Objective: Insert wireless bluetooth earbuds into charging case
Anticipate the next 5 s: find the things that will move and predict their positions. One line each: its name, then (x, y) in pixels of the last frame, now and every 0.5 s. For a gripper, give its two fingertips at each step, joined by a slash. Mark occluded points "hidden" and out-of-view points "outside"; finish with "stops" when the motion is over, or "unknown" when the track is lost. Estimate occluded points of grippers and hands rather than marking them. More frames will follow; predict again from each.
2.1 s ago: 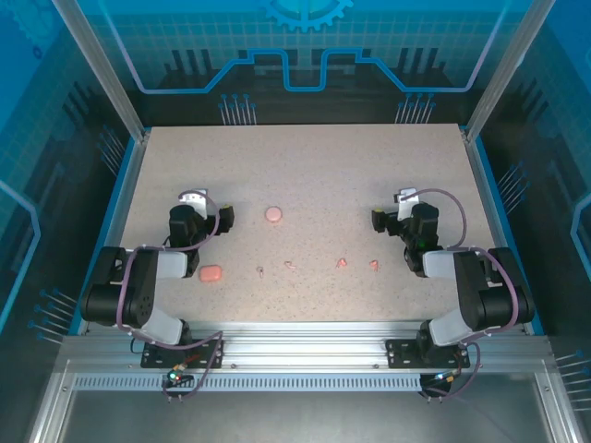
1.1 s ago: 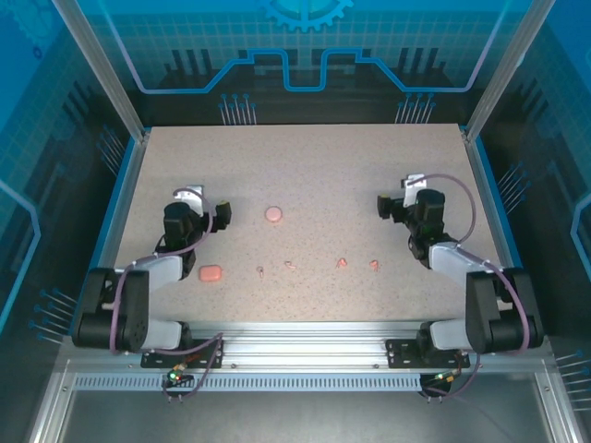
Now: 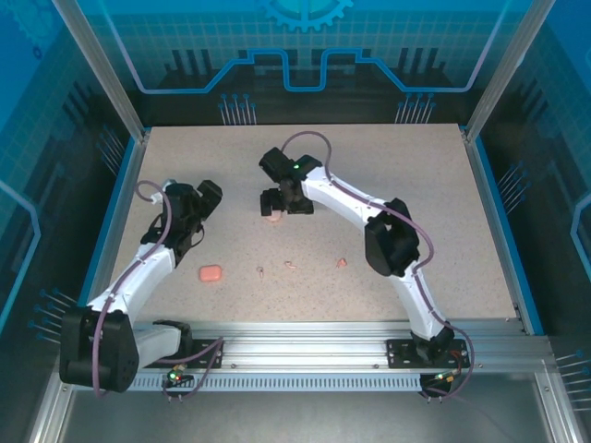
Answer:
round pink charging case: (273, 214) (273, 214) (274, 214) (274, 213) (275, 213) (281, 213) (293, 207) (299, 201) (293, 198) stops
robot's left gripper: (190, 211)/(210, 188) (187, 213)/(206, 189) (189, 215)/(208, 191) (190, 216)/(209, 192) (196, 216)/(214, 193) (199, 214)/(218, 192) (231, 210)/(251, 192) (255, 215)/(275, 200) (271, 214)/(287, 204) (276, 208)/(289, 199) (277, 207)/(289, 199)
robot's right gripper: (270, 207)/(298, 208) (261, 208)/(287, 209) (266, 210)/(289, 210) (266, 210)/(286, 210) (266, 210)/(285, 210) (271, 209)/(285, 209) (290, 201)/(303, 203) (289, 193)/(302, 198) (288, 192)/(299, 200) (286, 190)/(297, 200) (281, 192)/(292, 201)

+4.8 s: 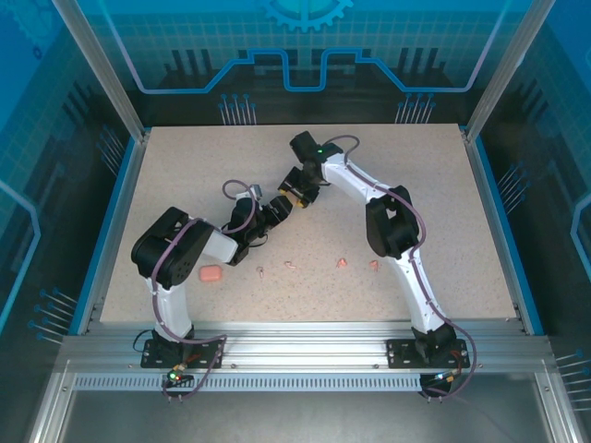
round pink charging case: (292, 197) (285, 197) (284, 197) (284, 197) (284, 197) (290, 200) (298, 192) (303, 193) stops
robot's left gripper: (277, 208)/(289, 199) (277, 206)/(288, 199) (277, 203)/(286, 197) (279, 198)/(285, 194) (281, 197)/(284, 194) (286, 202)/(289, 200) (295, 191)/(298, 191) (302, 193)/(305, 193) stops
robot's right gripper: (285, 191)/(295, 200) (278, 190)/(289, 199) (278, 189)/(289, 198) (278, 188)/(289, 198) (278, 187)/(290, 197) (294, 158)/(312, 175) (333, 184)/(351, 194) (307, 184)/(321, 188) (309, 187)/(322, 190) (319, 194)/(333, 199) (320, 189)/(333, 194)

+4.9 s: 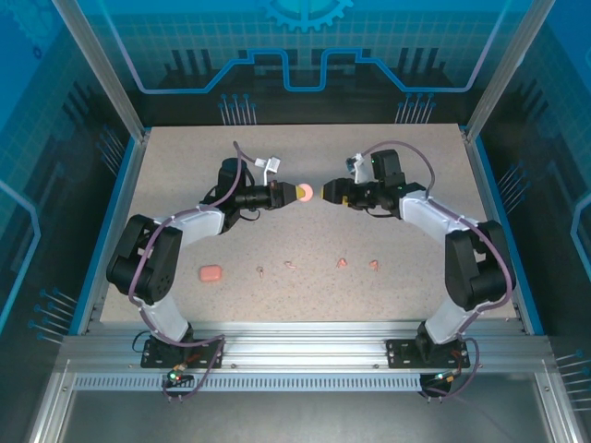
robot's right gripper: (322, 191)/(335, 196) (310, 186)/(323, 190) (308, 190)/(321, 194) (312, 192)/(325, 196) (315, 189)/(328, 194) (316, 188)/(326, 192) (313, 187)/(323, 191) (312, 188)/(319, 191) stops

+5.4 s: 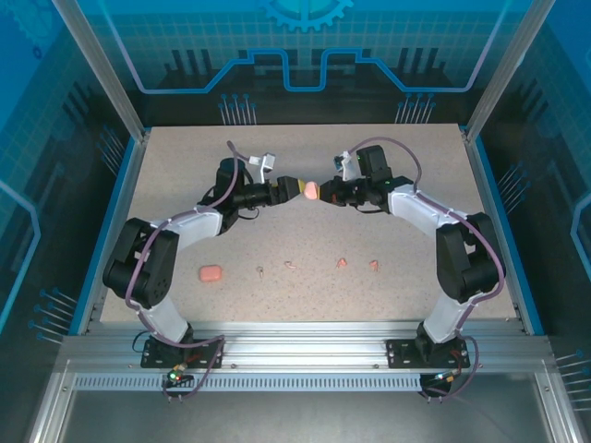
robot's right gripper: (319, 192)/(319, 192) (325, 195)/(325, 195) (328, 192)/(328, 192) (330, 191)/(330, 191) (330, 191)/(331, 191) (328, 190)/(328, 190) (327, 190)/(327, 190) (328, 190)/(328, 190) (332, 189)/(332, 189) (327, 187)/(327, 187) (325, 180)/(325, 180)

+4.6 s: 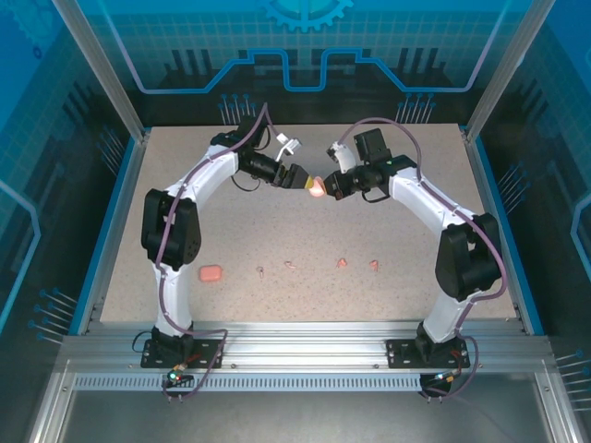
round pink charging case: (318, 187) (316, 185) (312, 185) (310, 186) (310, 186) (310, 186) (310, 186) (310, 186) (310, 186) (311, 186) (299, 191)
robot's left gripper: (300, 184)/(313, 188) (300, 181)/(313, 185) (300, 182)/(313, 187) (300, 184)/(312, 189) (304, 185)/(311, 188) (308, 195)/(313, 196) (309, 195)/(313, 196) (311, 193)/(314, 193) (312, 193)/(314, 193) (312, 192)/(314, 193) (299, 196)/(302, 197)
robot's right gripper: (326, 184)/(326, 184) (325, 181)/(325, 181) (320, 180)/(320, 180) (318, 181)/(318, 181) (319, 184)/(319, 184) (318, 181)/(318, 181) (319, 182)/(319, 182) (319, 182)/(319, 182) (319, 182)/(319, 182) (319, 177)/(329, 174) (334, 152)/(351, 151)

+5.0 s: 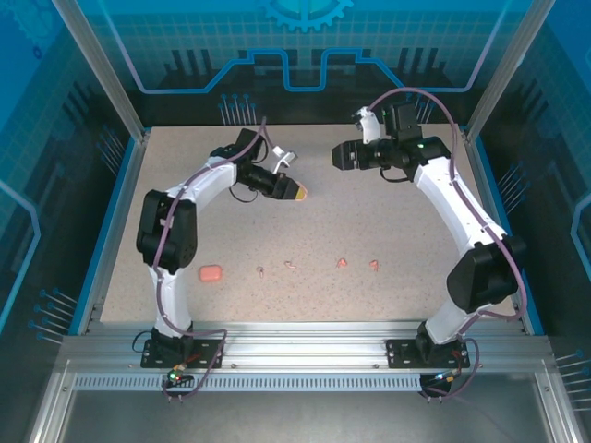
round pink charging case: (299, 191) (283, 194) (268, 193) (257, 192) (253, 190) (251, 189) (249, 191) (246, 195) (241, 199) stops
robot's left gripper: (299, 196)/(302, 197) (283, 200)/(286, 202) (270, 197)/(274, 198) (259, 196)/(265, 198) (254, 189)/(259, 190) (255, 190)/(261, 191) (251, 189)/(257, 191) (248, 195)/(254, 196) (242, 199)/(248, 201) stops
robot's right gripper: (334, 152)/(351, 152) (342, 173)/(361, 177) (320, 212)/(340, 212) (301, 235)/(321, 230) (298, 234)/(319, 229) (294, 234)/(314, 227) (294, 235)/(313, 228) (293, 240)/(312, 232) (294, 248)/(312, 238) (282, 257)/(297, 249) (283, 259)/(296, 255)

